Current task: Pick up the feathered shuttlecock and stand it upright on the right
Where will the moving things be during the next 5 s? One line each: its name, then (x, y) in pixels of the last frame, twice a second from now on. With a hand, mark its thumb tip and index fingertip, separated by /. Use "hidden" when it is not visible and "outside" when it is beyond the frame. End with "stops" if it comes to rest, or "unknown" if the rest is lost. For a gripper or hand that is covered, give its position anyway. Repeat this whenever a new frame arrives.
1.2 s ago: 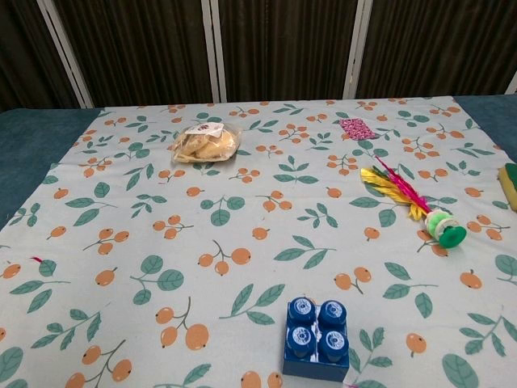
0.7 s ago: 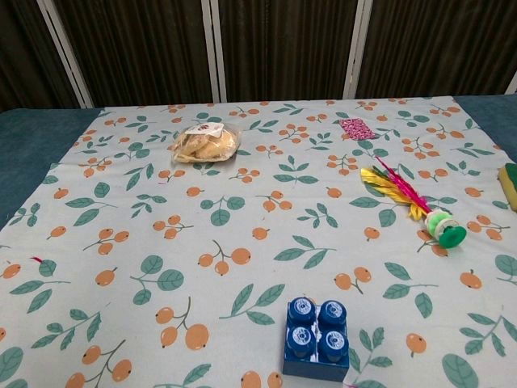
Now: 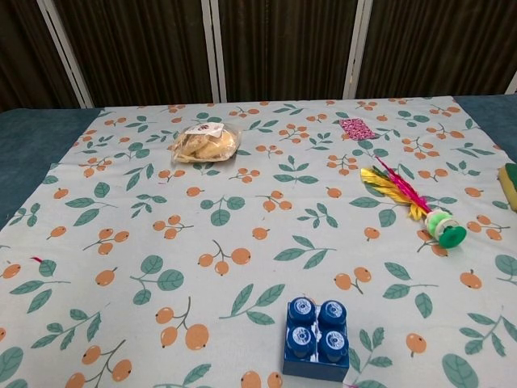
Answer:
colorful feathered shuttlecock: (415, 203) (415, 203) (415, 203) (415, 203) (415, 203) (415, 203) (415, 203) (415, 203) (414, 202) (402, 187) (383, 128)
right robot hand: outside (493, 150)/(481, 99) (426, 157)/(425, 121) (392, 166)/(397, 140) (388, 180)/(395, 156) (387, 183)/(392, 165) (385, 175)/(390, 167) (385, 174)/(389, 169) (383, 174)/(388, 168) (380, 158)/(385, 151) (390, 109)/(393, 101)

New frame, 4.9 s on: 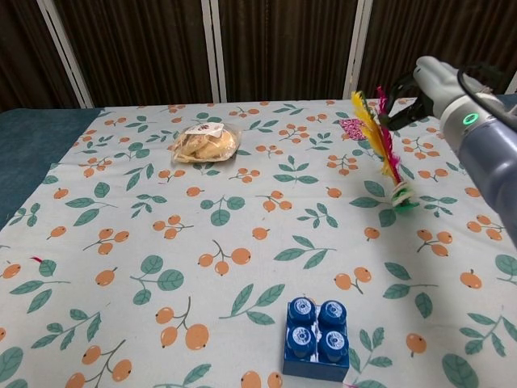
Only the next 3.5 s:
colorful feathered shuttlecock: (383, 148) (438, 130) (463, 140) (461, 144) (472, 147) (485, 151) (494, 166) (498, 178)
right robot hand: (380, 120)/(385, 113) (441, 105)/(445, 96) (475, 116)/(481, 108) (483, 124)/(490, 116) (491, 127)/(498, 119) (498, 125)/(505, 117) outside outside

